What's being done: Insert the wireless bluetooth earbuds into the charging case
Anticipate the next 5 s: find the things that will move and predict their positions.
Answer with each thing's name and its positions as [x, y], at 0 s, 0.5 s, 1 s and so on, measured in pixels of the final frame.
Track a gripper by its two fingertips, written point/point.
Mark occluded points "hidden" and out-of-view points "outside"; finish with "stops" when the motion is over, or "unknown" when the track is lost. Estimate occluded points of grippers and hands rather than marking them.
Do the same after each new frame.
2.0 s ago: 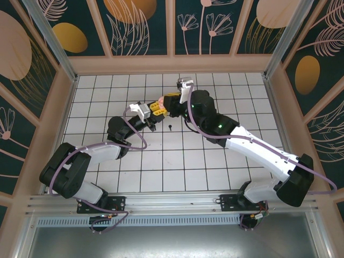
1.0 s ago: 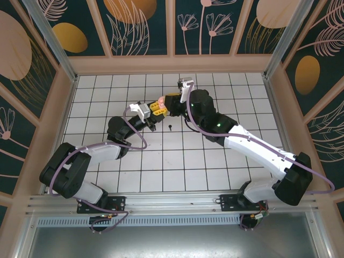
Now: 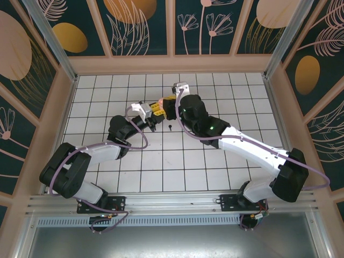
round pink charging case: [164, 103] [163, 103] [164, 103] [165, 104] [167, 107] [167, 108] [168, 109] [169, 110] [170, 110] [172, 111] [175, 112]
robot's left gripper: [165, 106]/[167, 108] [165, 106]/[167, 108] [166, 106]/[168, 109] [166, 106]/[168, 109] [168, 110]/[170, 113] [168, 109]/[170, 112] [168, 110]/[169, 112] [169, 111]/[171, 113] [171, 111]/[172, 113] [173, 109]/[175, 110] [181, 101]/[183, 102]
robot's right gripper: [165, 100]/[167, 99] [162, 101]/[168, 99] [161, 98]/[173, 96] [171, 81]/[177, 81] [164, 95]/[164, 95] [188, 102]/[188, 102] [197, 105]/[197, 105] [176, 96]/[177, 96] [167, 99]/[167, 99] [177, 91]/[181, 92] [202, 104]/[209, 106]

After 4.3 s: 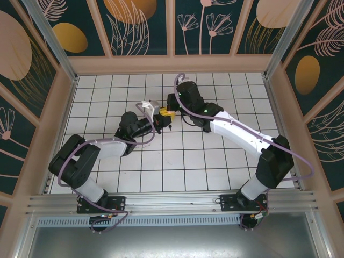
round pink charging case: [171, 110] [174, 111] [177, 113] [180, 114] stops
round black charging case: [207, 128] [207, 128] [207, 128] [207, 128] [207, 128] [207, 128] [205, 126] [199, 122] [194, 117] [183, 109] [174, 103]
robot's left gripper: [172, 111]/[174, 113] [176, 107]/[177, 109] [181, 106]/[183, 106] [178, 114]/[182, 113] [164, 110]/[172, 108] [157, 90]/[165, 90] [146, 91]/[158, 91] [135, 95]/[150, 93] [136, 100]/[151, 98] [156, 113]/[165, 115] [163, 115]/[169, 117]
robot's right gripper: [170, 97]/[170, 98] [198, 89]/[204, 90] [205, 112]/[213, 115] [206, 112]/[217, 116] [203, 113]/[217, 118] [202, 123]/[215, 126] [201, 125]/[213, 126] [202, 125]/[210, 125] [197, 123]/[203, 124] [180, 102]/[185, 106] [173, 98]/[178, 102]

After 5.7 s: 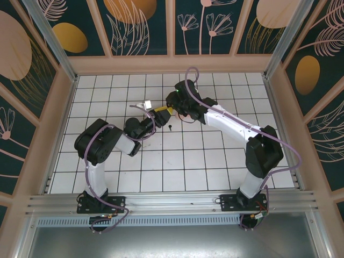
round black charging case: [170, 104] [169, 103] [169, 103] [169, 104] [170, 106] [174, 110] stops
robot's left gripper: [167, 108]/[172, 108] [169, 105]/[172, 106] [171, 105]/[172, 105] [170, 108]/[171, 108] [171, 109]/[172, 110] [173, 112]/[174, 114] stops
robot's right gripper: [170, 99]/[175, 103] [170, 99]/[175, 104] [170, 98]/[175, 103] [180, 86]/[190, 95] [186, 107]/[196, 107] [177, 116]/[184, 112] [178, 112]/[185, 109] [184, 111]/[190, 109] [180, 114]/[184, 112] [178, 111]/[181, 110] [177, 110]/[177, 110]

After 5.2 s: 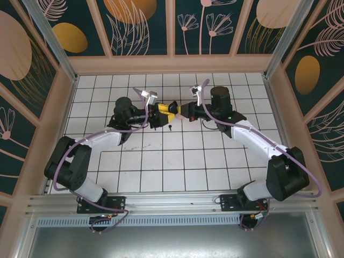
round black charging case: [173, 108] [179, 106] [179, 111] [174, 114] [172, 113] [167, 106] [148, 96] [133, 90] [123, 89] [116, 88] [116, 88]
robot's left gripper: [172, 110]/[174, 115] [167, 100]/[171, 110] [171, 107]/[173, 115] [172, 110]/[173, 117] [173, 114]/[173, 117] [172, 113]/[173, 115] [149, 94]/[151, 96] [131, 90]/[134, 91] [119, 88]/[123, 88] stops
robot's right gripper: [178, 108]/[178, 108] [187, 105]/[187, 105] [186, 108]/[186, 108] [178, 112]/[178, 112] [178, 111]/[178, 111] [175, 109]/[183, 102] [177, 114]/[186, 111] [156, 121]/[165, 119] [152, 123]/[160, 121] [151, 126]/[158, 124] [152, 127]/[157, 125]

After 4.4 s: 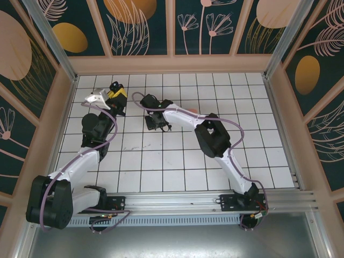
round black charging case: [116, 88] [116, 88] [116, 88] [121, 87] [137, 97] [149, 100] [160, 104] [170, 106] stops
black earbud: [154, 127] [154, 127] [154, 127] hidden hidden hidden hidden [172, 104] [169, 105] stops
robot's left gripper: [119, 89]/[122, 89] [119, 89]/[122, 89] [119, 89]/[122, 90] [124, 89]/[127, 90] [140, 98]/[142, 100] [157, 113]/[159, 116] [171, 109]/[173, 112] [173, 108]/[175, 111] stops
robot's right gripper: [152, 126]/[158, 124] [152, 127]/[157, 125] [153, 126]/[156, 125] [157, 119]/[159, 119] [176, 99]/[179, 99] [186, 93]/[189, 93] [179, 101]/[182, 100] [173, 103]/[176, 101] [171, 104]/[173, 103] stops

